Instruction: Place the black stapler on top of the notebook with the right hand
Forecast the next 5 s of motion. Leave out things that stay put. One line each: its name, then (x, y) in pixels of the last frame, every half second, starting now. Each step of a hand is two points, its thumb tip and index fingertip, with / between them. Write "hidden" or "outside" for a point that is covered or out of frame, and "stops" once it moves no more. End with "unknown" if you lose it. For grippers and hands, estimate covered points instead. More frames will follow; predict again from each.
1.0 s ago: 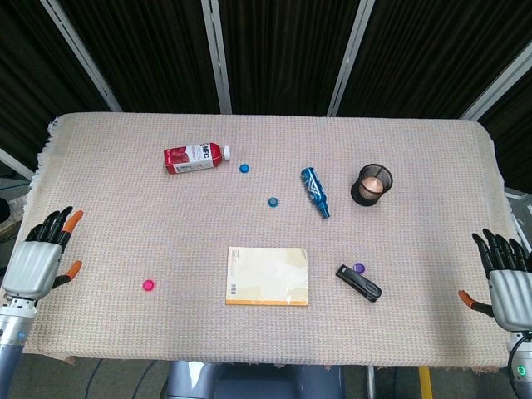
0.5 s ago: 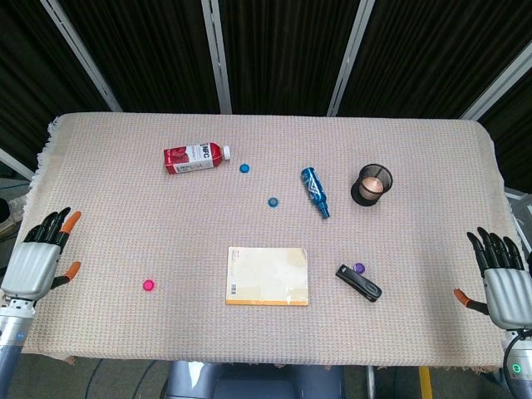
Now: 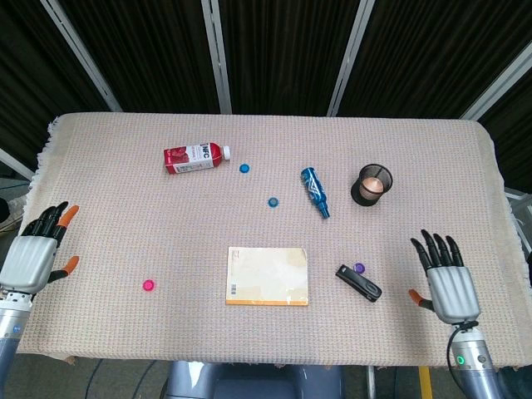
black stapler: (358, 283) (358, 283) (358, 283) (358, 283) (358, 283) (358, 283) (358, 285) (349, 287) (306, 293) (274, 286) (267, 283)
left robot hand: (77, 257)/(77, 206) (81, 255)/(81, 204) (81, 255)/(81, 204) (82, 256)/(84, 205) (89, 258)/(93, 209) (88, 257)/(92, 208) (88, 257)/(92, 207) (86, 255)/(91, 205) (88, 256)/(92, 206) (87, 253)/(91, 203) (83, 254)/(86, 204)
right robot hand: (410, 291)/(411, 239) (375, 300)/(374, 251) (345, 309)/(341, 261) (339, 298)/(338, 256) (355, 292)/(358, 251) (350, 292)/(353, 254) (351, 291)/(360, 272) (344, 294)/(350, 278) (303, 302)/(307, 281) (270, 293)/(274, 276) (263, 293)/(254, 258)

